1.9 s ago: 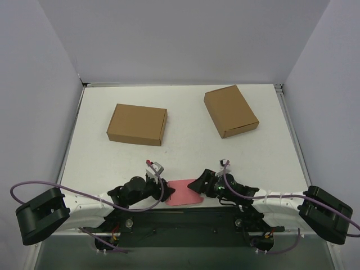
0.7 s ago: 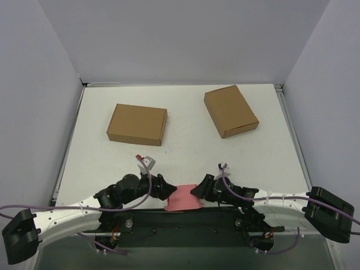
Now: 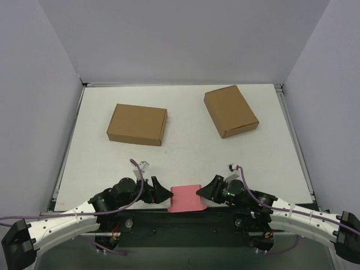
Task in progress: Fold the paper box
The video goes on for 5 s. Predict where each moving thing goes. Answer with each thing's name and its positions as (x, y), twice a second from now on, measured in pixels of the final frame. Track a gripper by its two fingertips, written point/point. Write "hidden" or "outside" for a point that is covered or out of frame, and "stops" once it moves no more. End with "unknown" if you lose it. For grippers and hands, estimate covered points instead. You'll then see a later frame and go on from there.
pink paper box: (187, 198) (187, 198) (186, 196) (184, 193) (184, 192) (181, 189) (179, 183) (179, 180) (180, 181) hidden (190, 186)
robot's left gripper: (162, 192)/(173, 193) (167, 192)/(175, 192) (169, 191)/(177, 190) (172, 191)/(179, 190) (177, 193)/(179, 192) (173, 191)/(175, 189) (172, 186)/(172, 183) (172, 184)/(171, 179) (171, 186)/(170, 178) (158, 178)/(159, 169) (160, 163)/(167, 169)
robot's right gripper: (197, 193)/(200, 193) (198, 193)/(201, 194) (197, 190)/(199, 191) (196, 187)/(198, 188) (195, 186)/(197, 186) (191, 182)/(202, 181) (178, 194)/(189, 179) (179, 198)/(185, 181) (184, 189)/(186, 183) (190, 189)/(191, 184) (194, 190)/(195, 186)

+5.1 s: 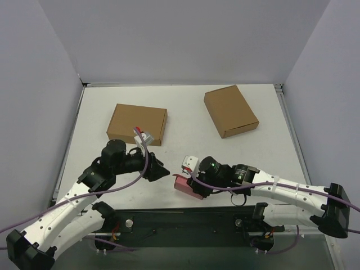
robot's left gripper: (163, 164)/(170, 171) (170, 171)/(174, 180) (173, 174)/(176, 181) (174, 174)/(176, 180) (173, 174)/(176, 181) (174, 178)/(175, 179) (176, 181)/(176, 181) (172, 171)/(178, 184) (174, 170)/(177, 177) (176, 174)/(177, 176) (177, 176)/(177, 176)

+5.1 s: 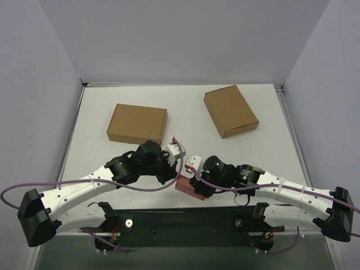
pink paper box: (191, 187) (193, 187) (195, 187) (196, 187) (197, 188) (197, 188) (198, 188) (199, 188) (201, 189) stops
robot's left gripper: (178, 176)/(178, 176) (180, 174)/(180, 174) (182, 179)/(182, 179) (184, 180)/(184, 180) (184, 179)/(184, 179) (184, 179)/(184, 179) (184, 179)/(184, 179) (184, 180)/(184, 180) (188, 182)/(188, 182) stops
robot's right gripper: (195, 190)/(197, 186) (196, 188)/(198, 184) (199, 191)/(200, 187) (199, 191)/(201, 188) (199, 191)/(201, 187) (199, 191)/(201, 187) (200, 191)/(201, 187) (200, 190)/(201, 187) (199, 187)/(207, 178) (217, 187)/(226, 183) (218, 194)/(224, 191)

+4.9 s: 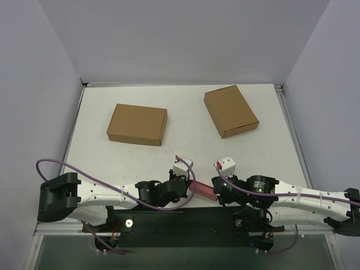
robot's right gripper: (218, 194)/(224, 191) (220, 192)/(223, 190) (221, 192)/(222, 191) (221, 192)/(221, 192) (221, 193)/(226, 191) (223, 193)/(226, 192) (222, 192)/(224, 191) (223, 191)/(223, 191) (224, 188)/(224, 188) (225, 187)/(225, 187) (224, 186)/(224, 186)

